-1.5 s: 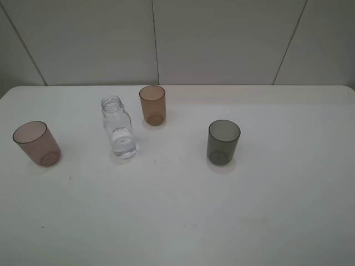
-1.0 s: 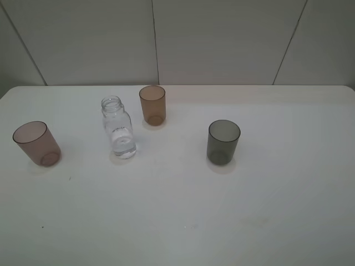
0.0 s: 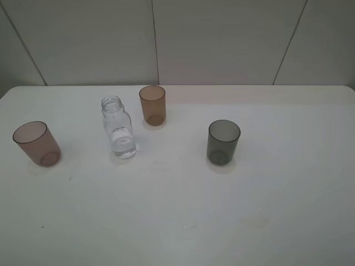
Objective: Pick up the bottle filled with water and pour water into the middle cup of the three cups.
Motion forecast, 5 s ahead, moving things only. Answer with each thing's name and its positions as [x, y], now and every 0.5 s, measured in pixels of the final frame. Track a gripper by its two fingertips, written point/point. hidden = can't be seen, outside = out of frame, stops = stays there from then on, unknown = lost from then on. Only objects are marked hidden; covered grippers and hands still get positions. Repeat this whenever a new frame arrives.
black robot gripper: outside outside [52, 131]/[8, 120] [105, 151]/[68, 139] [116, 145]/[81, 136] [125, 148]/[91, 138] [128, 154]/[93, 143] [136, 153]/[99, 142] [138, 141]/[101, 131] [140, 134]/[103, 126] [142, 131]/[105, 123]

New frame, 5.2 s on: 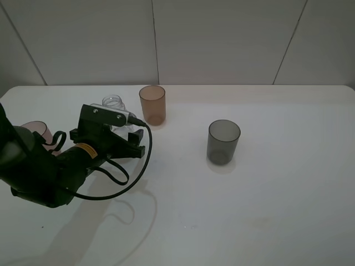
clear plastic bottle: [119, 127] [119, 127] [119, 127] [119, 126] [120, 125] [121, 119] [124, 99] [122, 81] [109, 69] [106, 75] [107, 81]
black robot gripper: [143, 130]/[105, 122] [143, 126]/[105, 118] [143, 123]/[106, 116] [139, 126]/[109, 119] [138, 124]/[110, 119] [139, 120]/[111, 113] [141, 103]/[115, 93] [138, 88]/[114, 74] [123, 77]/[104, 57] [117, 84]/[105, 61] [115, 92]/[110, 66]

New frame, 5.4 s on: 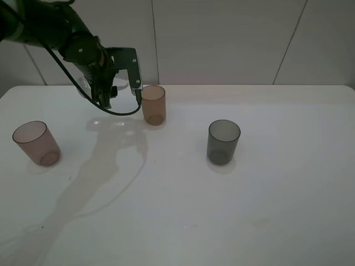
clear plastic bottle: [110, 80] [108, 77] [109, 72] [111, 73] [113, 72] [114, 70] [115, 68] [115, 67] [115, 65] [116, 63] [117, 62]
black robot gripper: [117, 91]/[114, 65] [114, 89]/[114, 63] [114, 85]/[116, 59] [114, 86]/[120, 60] [115, 86]/[122, 59] [116, 84]/[124, 57] [116, 81]/[126, 55] [116, 80]/[127, 54] [116, 77]/[128, 53] [116, 76]/[130, 51] [116, 75]/[133, 50]

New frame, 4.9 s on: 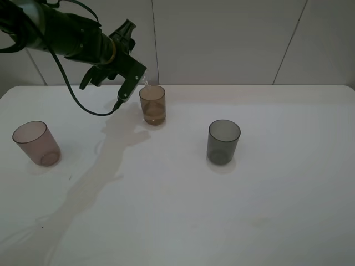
clear plastic bottle: [117, 62] [119, 61] [121, 59] [123, 58] [126, 58] [130, 59] [133, 63] [138, 72] [148, 94] [153, 124] [152, 135]
black robot gripper: [116, 75]/[132, 50] [117, 74]/[135, 50] [119, 73]/[138, 49] [120, 72]/[141, 48] [122, 71]/[145, 48] [126, 73]/[148, 49] [135, 77]/[143, 54] [151, 84]/[134, 65] [168, 104]/[138, 91] [172, 131]/[141, 121] [170, 140]/[140, 129]

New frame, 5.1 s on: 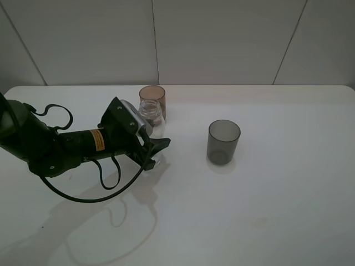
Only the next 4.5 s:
clear plastic bottle: [152, 135] [148, 134] [143, 135] stops
black robot gripper: [170, 140]/[140, 129] [176, 132]/[140, 116] [171, 68]/[141, 44] [92, 27]/[45, 2] outside outside outside outside outside outside

